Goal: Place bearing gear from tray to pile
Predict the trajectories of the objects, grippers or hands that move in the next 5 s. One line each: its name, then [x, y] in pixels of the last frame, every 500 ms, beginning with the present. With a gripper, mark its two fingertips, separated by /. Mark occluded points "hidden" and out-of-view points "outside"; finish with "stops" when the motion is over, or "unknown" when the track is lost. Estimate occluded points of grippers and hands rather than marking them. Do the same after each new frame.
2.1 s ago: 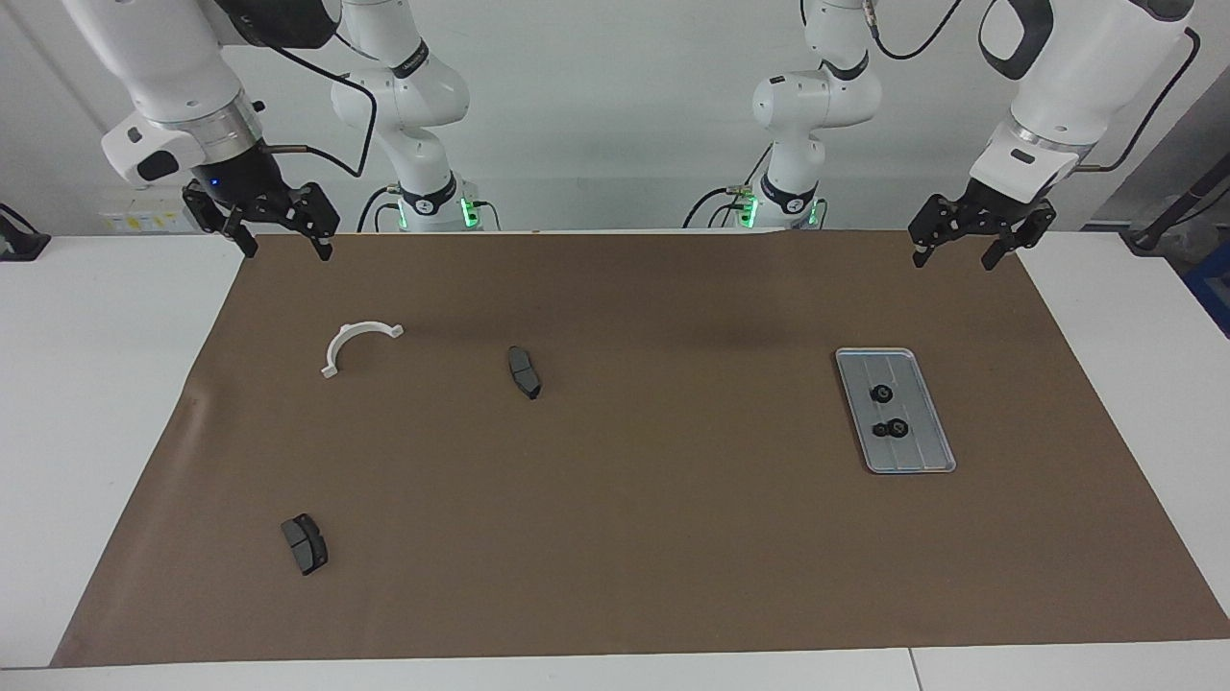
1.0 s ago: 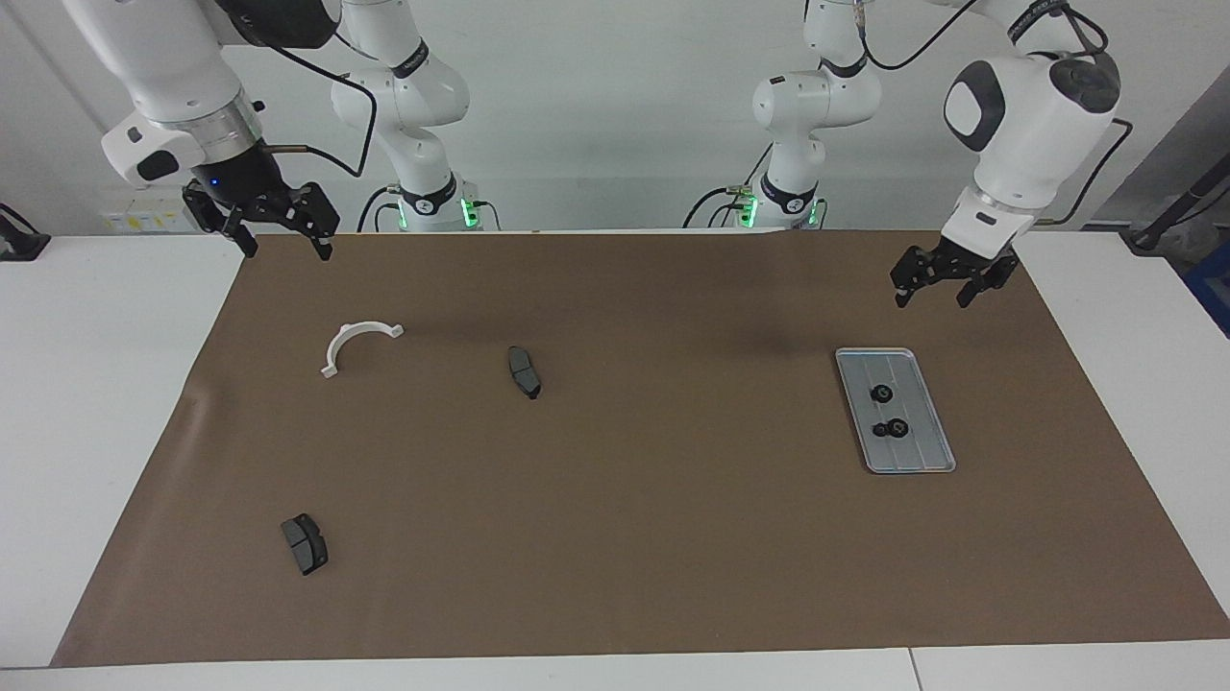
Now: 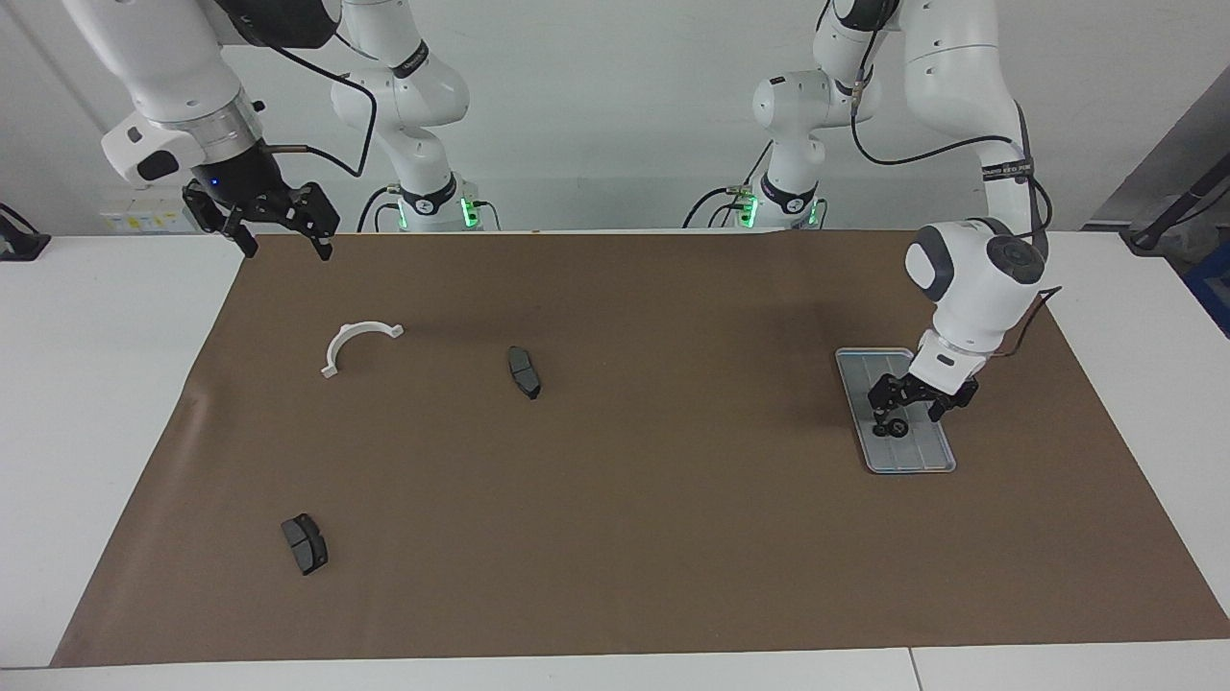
black bearing gear: [898, 426] [898, 426] [898, 426] [898, 426] [898, 426] [898, 426] [907, 429] [866, 432] [749, 415] [658, 400] [631, 399]
robot's left gripper: [883, 428]/[925, 425] [886, 434]/[916, 429] [888, 436]/[913, 430] [900, 437]/[920, 429] [899, 438]/[917, 430] [901, 437]/[915, 431] [905, 438]/[919, 432] [891, 441]/[907, 435] [741, 425]/[759, 420] [651, 407]/[671, 405] [618, 402]/[641, 401]
robot's right gripper: [255, 252]/[324, 255] [255, 252]/[324, 255] [255, 252]/[324, 255] [255, 252]/[324, 255] [255, 252]/[324, 255] [255, 252]/[324, 255] [255, 252]/[324, 255] [255, 252]/[324, 255] [255, 252]/[324, 255] [255, 252]/[324, 255] [271, 285]/[340, 287]

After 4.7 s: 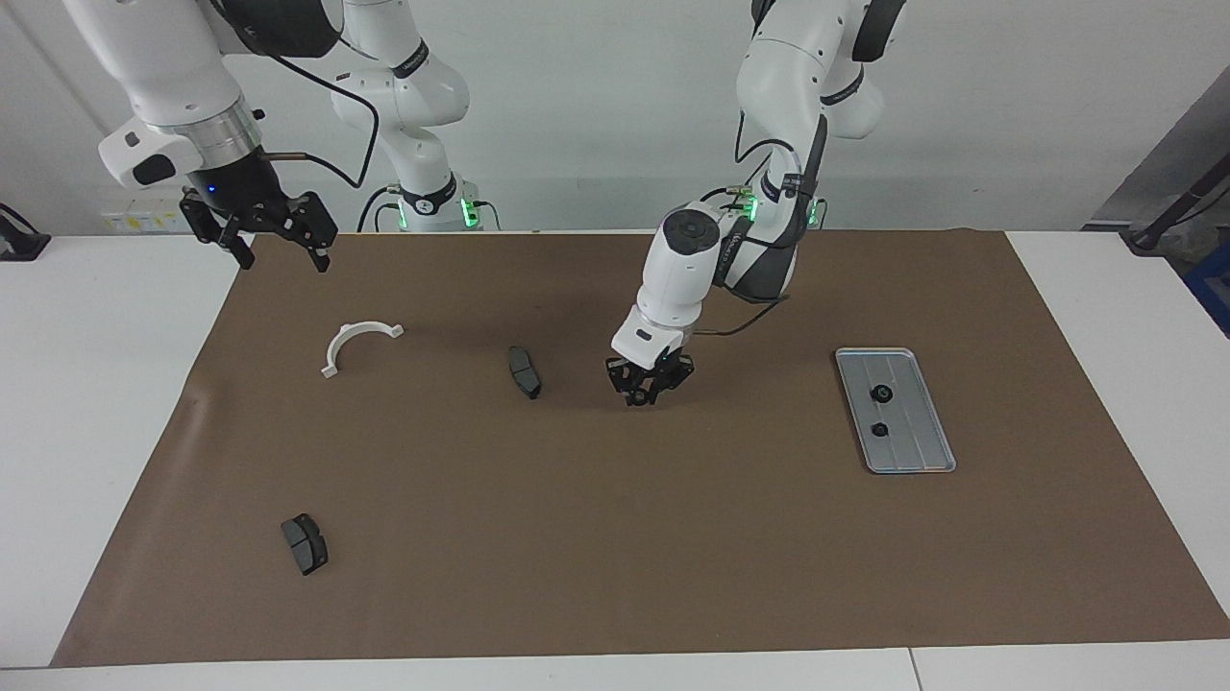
black bearing gear: [634, 397] [629, 401] [628, 401] [628, 401] [628, 401] [628, 401] [628, 401] [629, 401] [606, 402] [508, 406] [417, 410]
small black bearing gear: [878, 428] [878, 428] [878, 428] [878, 428] [878, 428] [878, 428] [878, 428] [878, 428] [884, 431] [881, 438] [815, 434]
robot's left gripper: [631, 404]/[650, 402] [615, 404]/[654, 402] [750, 434]/[799, 424] [867, 434]/[916, 429] [875, 432]/[912, 430] [871, 429]/[901, 427] [870, 428]/[893, 426] [872, 426]/[885, 424] [876, 427]/[886, 425] [890, 432]/[901, 431] [763, 423]/[773, 420]
robot's right gripper: [251, 263]/[321, 266] [308, 312]/[376, 312] [456, 367]/[518, 366] [565, 379]/[622, 380] [605, 397]/[656, 397] [609, 401]/[657, 399] [612, 404]/[649, 402] [622, 405]/[640, 404] [612, 409]/[631, 409] [499, 405]/[522, 407] [383, 414]/[405, 412]

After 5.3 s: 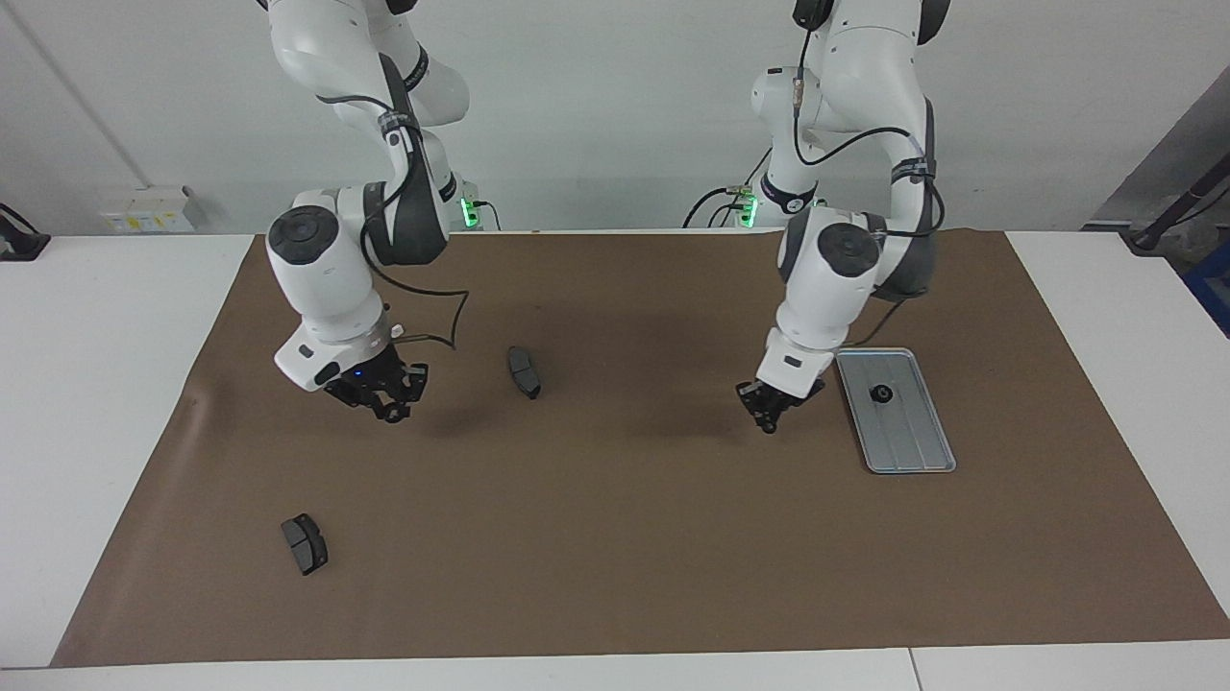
black bearing gear: [392, 413] [356, 428] stops
small black bearing gear: [769, 426] [638, 397] stops
robot's left gripper: [687, 401]/[698, 399] [631, 394]/[642, 393] [608, 391]/[656, 388] [761, 443]/[808, 427] [860, 418]/[909, 410] [868, 400]/[910, 394] [873, 396]/[906, 391] [873, 397]/[900, 394] [876, 397]/[894, 394] [877, 398]/[895, 395] [899, 408]/[917, 405]
robot's right gripper: [342, 422]/[363, 419] [344, 431]/[365, 428] [346, 434]/[372, 430] [331, 431]/[387, 425] [435, 405]/[492, 402] [559, 380]/[615, 381] [608, 398]/[660, 401] [615, 401]/[657, 403] [620, 404]/[652, 405] [623, 404]/[650, 405] [629, 406]/[642, 407]

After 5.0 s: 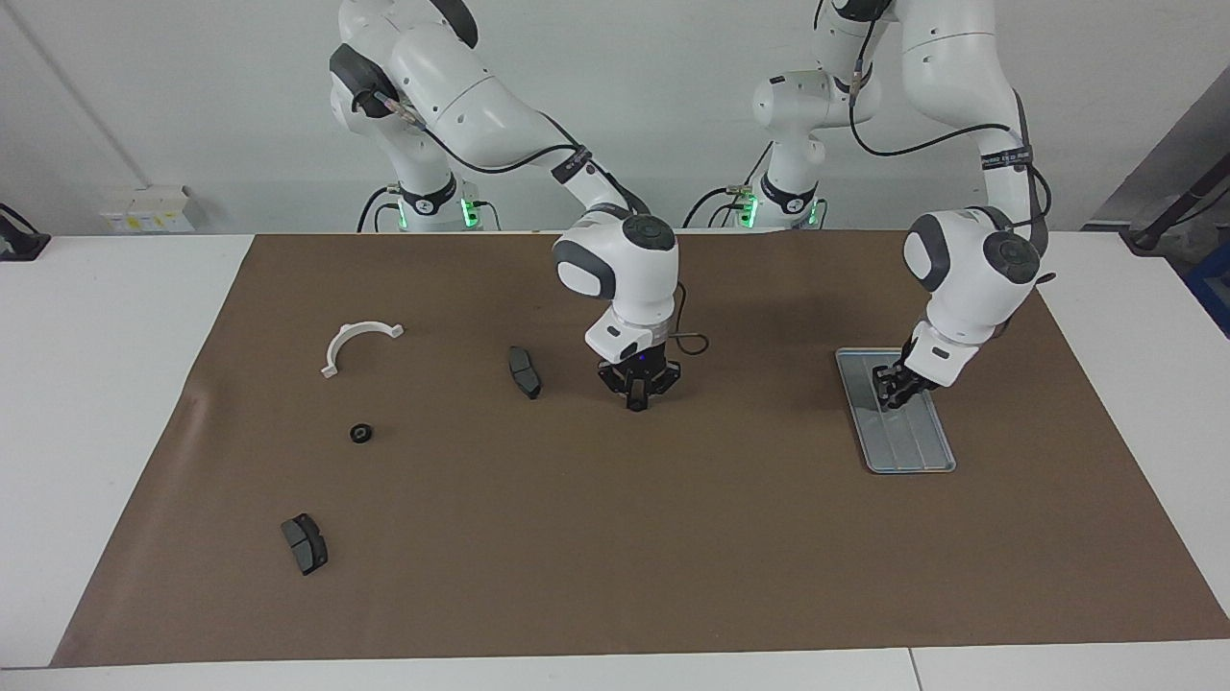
small black bearing gear: [638, 405] [632, 407] [523, 422] [414, 459] [394, 488] stops
black bearing gear: [888, 399] [898, 405] [755, 395] [653, 390] [638, 399] stops
robot's left gripper: [899, 408]/[917, 405] [820, 408]/[838, 404] [689, 389]/[709, 387] [626, 395]/[647, 395] [654, 400]/[707, 397] [859, 381]/[914, 371] [917, 306]/[974, 297] [922, 294]/[978, 285] stops
robot's right gripper: [629, 406]/[642, 407] [583, 410]/[597, 412] [434, 442]/[449, 442] [386, 476]/[400, 476] [387, 486]/[401, 486] [373, 489]/[415, 488] [428, 427]/[485, 424] [552, 375]/[607, 375] [604, 384]/[655, 383] [610, 399]/[659, 396] [613, 399]/[661, 396]

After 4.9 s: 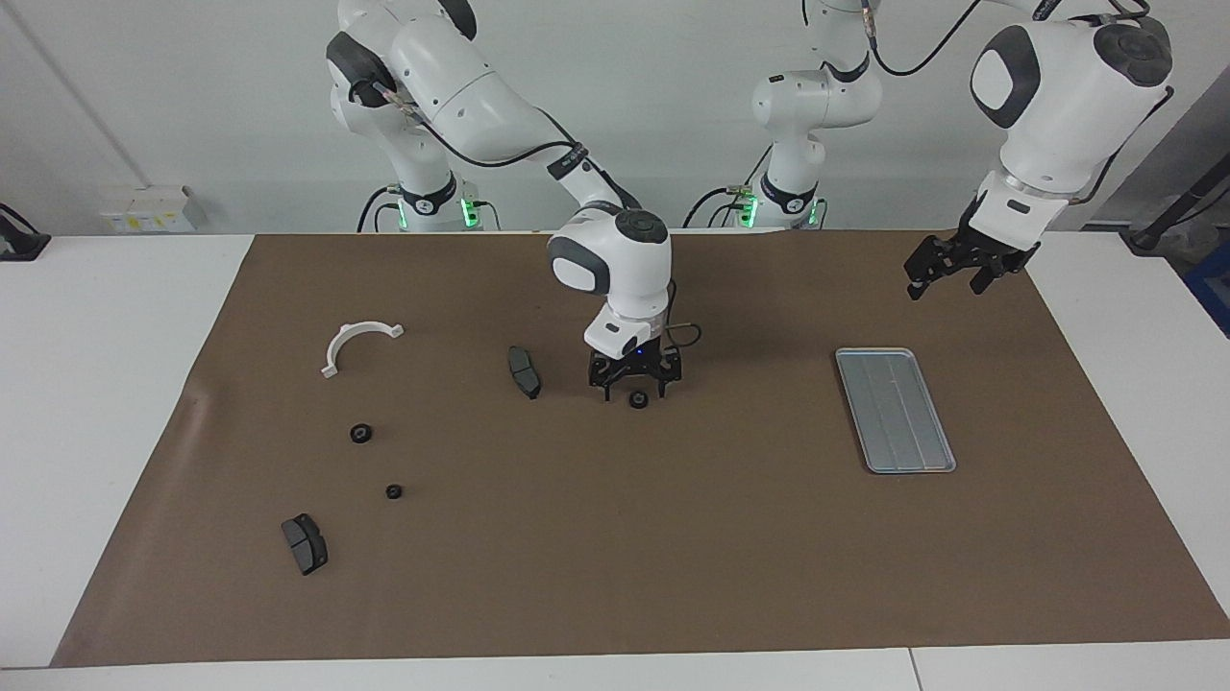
black bearing gear: [638, 399] [638, 399] [638, 399] [636, 399] [617, 395] [509, 407] [452, 417] [421, 420] stops
robot's right gripper: [612, 399]/[662, 395] [619, 401]/[655, 399] [626, 403]/[647, 401] [627, 403]/[646, 401] [590, 397]/[611, 398] [448, 417]/[471, 417] [407, 428]/[428, 427] [410, 422]/[430, 420] [378, 422]/[432, 421] [306, 387]/[369, 392] [235, 298]/[300, 309]

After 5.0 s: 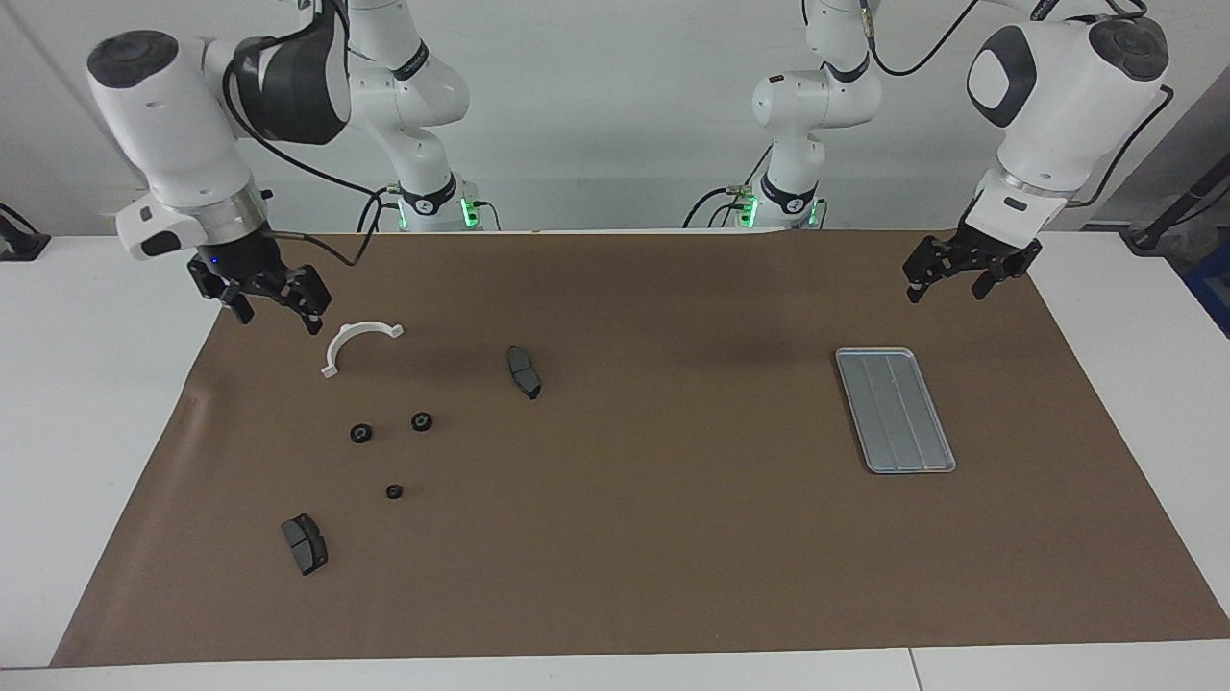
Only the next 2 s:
robot's right gripper: [235, 298]/[300, 309] [230, 264]/[297, 273] [244, 250]/[312, 258] stops

